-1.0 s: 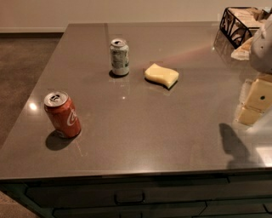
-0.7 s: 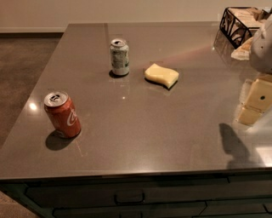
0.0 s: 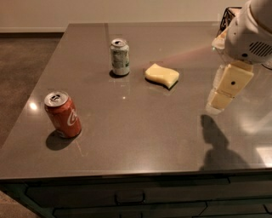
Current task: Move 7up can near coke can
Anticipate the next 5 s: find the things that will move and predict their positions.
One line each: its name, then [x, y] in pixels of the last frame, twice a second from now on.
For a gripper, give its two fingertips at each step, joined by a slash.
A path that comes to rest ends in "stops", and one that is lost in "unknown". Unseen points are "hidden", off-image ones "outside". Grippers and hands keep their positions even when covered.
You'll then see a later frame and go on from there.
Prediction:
silver-green 7up can: [120, 57] [120, 57] [120, 57] [120, 57] [120, 57] [120, 57] [120, 57] [120, 57] [120, 57] [116, 58] [115, 61]
robot gripper: [213, 111]/[214, 44] [174, 94]/[184, 35] [149, 81]/[165, 31] [130, 70]/[152, 30] [120, 65]/[144, 30] [114, 62]/[138, 30] [108, 58]/[133, 31] [106, 60]/[126, 37] [108, 57]/[118, 46] [106, 58]/[113, 48] [105, 62]/[111, 52]

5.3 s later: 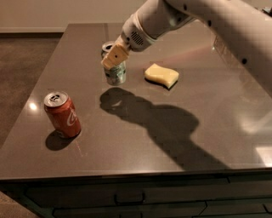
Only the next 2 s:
silver-green 7up can: [114, 63] [109, 77] [104, 93] [97, 102] [93, 107]
robot gripper: [105, 65]/[110, 54] [102, 79]/[106, 66] [97, 96]/[101, 80] [90, 107]/[94, 90] [86, 114]/[90, 96]

